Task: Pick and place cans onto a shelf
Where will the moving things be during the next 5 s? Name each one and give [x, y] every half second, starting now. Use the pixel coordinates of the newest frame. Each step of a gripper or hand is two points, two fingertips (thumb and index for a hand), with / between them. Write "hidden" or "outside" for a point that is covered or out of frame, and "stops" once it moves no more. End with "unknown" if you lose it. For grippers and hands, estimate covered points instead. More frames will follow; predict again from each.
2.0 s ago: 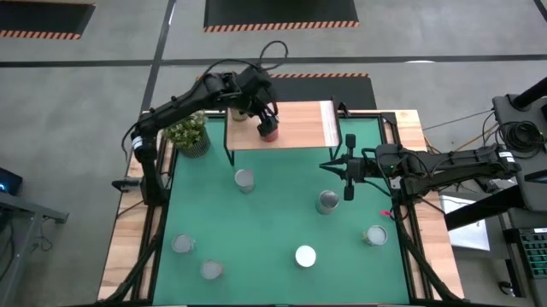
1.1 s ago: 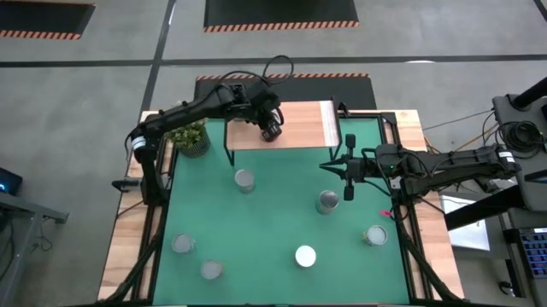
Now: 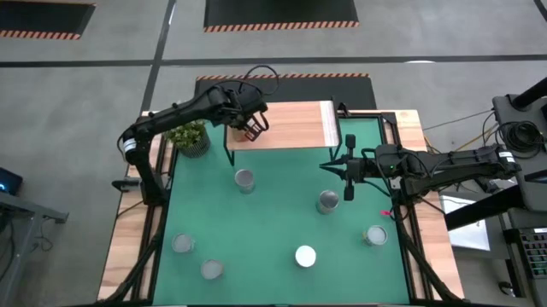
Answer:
robot's left gripper: [241, 117]/[241, 117] [250, 119]/[250, 119] [240, 131]/[240, 131] [253, 117]/[253, 117] [231, 118]/[231, 118] [223, 110]/[223, 110] [225, 109]/[225, 109] [227, 111]/[227, 111] stops
robot's right gripper: [319, 166]/[319, 166] [319, 166]/[319, 166] [319, 166]/[319, 166] [312, 154]/[312, 154] [282, 135]/[282, 135] [260, 115]/[260, 115] [249, 108]/[249, 108] [248, 114]/[248, 114] stops

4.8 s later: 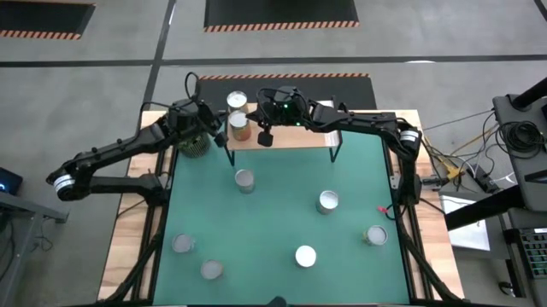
robot's left gripper: [229, 113]/[229, 113] [230, 116]/[230, 116] [229, 118]/[229, 118] [224, 114]/[224, 114] [227, 119]/[227, 119] [228, 120]/[228, 120] [232, 127]/[232, 127] [236, 139]/[236, 139] [235, 160]/[235, 160] [238, 172]/[238, 172] [245, 190]/[245, 191]
robot's right gripper: [247, 116]/[247, 116] [248, 115]/[248, 115] [247, 114]/[247, 114] [251, 112]/[251, 112] [259, 124]/[259, 124] [254, 128]/[254, 128] [252, 128]/[252, 128] [250, 128]/[250, 128] [262, 131]/[262, 131] [277, 138]/[277, 138] [293, 156]/[293, 156]

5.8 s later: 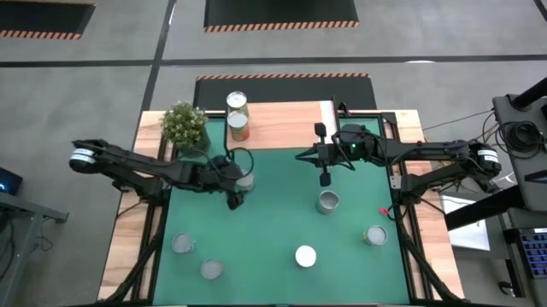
blue-labelled can: [244, 181] [244, 181] [244, 181] [248, 180] [259, 175] [272, 158] [282, 137] [281, 126] [279, 119] stops
robot's left gripper: [239, 172]/[248, 191] [241, 168]/[249, 187] [240, 168]/[248, 186] [245, 174]/[251, 188] [257, 163]/[262, 180] [267, 144]/[272, 164] [281, 125]/[285, 144] [275, 111]/[282, 127] stops
robot's right gripper: [295, 158]/[295, 158] [295, 157]/[295, 157] [295, 158]/[295, 158] [295, 158]/[295, 158] [301, 153]/[301, 153] [317, 154]/[317, 154] [321, 154]/[321, 154] stops

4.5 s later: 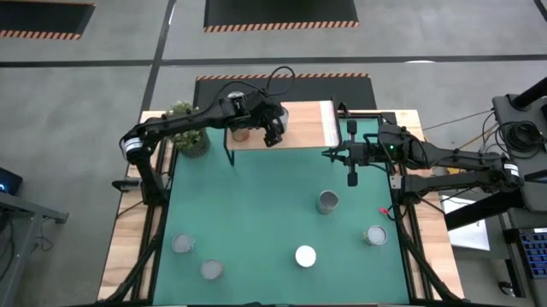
blue-labelled can: [278, 121] [278, 121] [278, 121] [278, 121] [278, 121] [278, 121] [278, 121] [277, 121] [271, 118] [263, 114] [258, 113]
robot's left gripper: [273, 110]/[281, 127] [273, 108]/[280, 126] [272, 106]/[279, 124] [270, 108]/[276, 128] [254, 127]/[258, 148] [224, 121]/[231, 135] [204, 121]/[205, 122] [193, 121]/[193, 121] stops
robot's right gripper: [321, 154]/[321, 154] [321, 154]/[321, 154] [321, 154]/[321, 154] [321, 154]/[321, 154] [306, 147]/[306, 147] [297, 136]/[297, 136] [296, 130]/[296, 130] [285, 128]/[285, 128] [279, 125]/[279, 125] [271, 123]/[271, 123] [268, 130]/[268, 130]

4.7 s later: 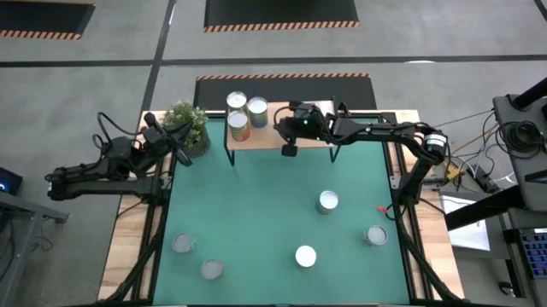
robot's right gripper: [273, 127]/[273, 127] [266, 126]/[266, 126] [260, 122]/[260, 122] [259, 124]/[259, 124] [256, 126]/[256, 126] [266, 119]/[266, 119] [259, 119]/[259, 119] [273, 108]/[273, 108] [257, 97]/[257, 97] [253, 98]/[253, 98] [257, 104]/[257, 104]

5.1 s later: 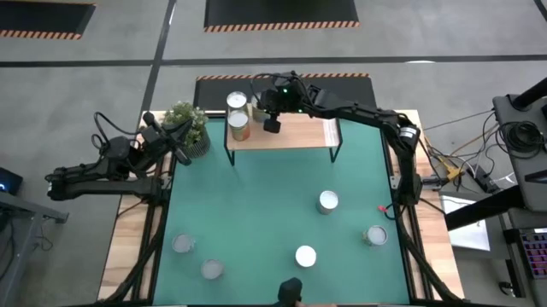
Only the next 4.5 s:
hand on the right: [296, 305]/[297, 302] outside outside [313, 305]/[320, 296] [303, 305]/[308, 298] [309, 303]/[312, 291] [296, 302]/[293, 290] [293, 303]/[291, 290] [293, 304]/[291, 292] [298, 302]/[295, 289]
hand on the left: outside outside outside [85, 105]/[91, 111] [152, 64]/[154, 72] [165, 17]/[161, 26] outside outside outside outside
robot's right gripper: [258, 104]/[258, 104] [264, 97]/[264, 97] [266, 118]/[266, 118] [277, 101]/[277, 101] [270, 105]/[270, 105] [274, 88]/[274, 88] [256, 90]/[256, 90] [257, 95]/[257, 95] [256, 96]/[256, 96] [260, 88]/[260, 88]

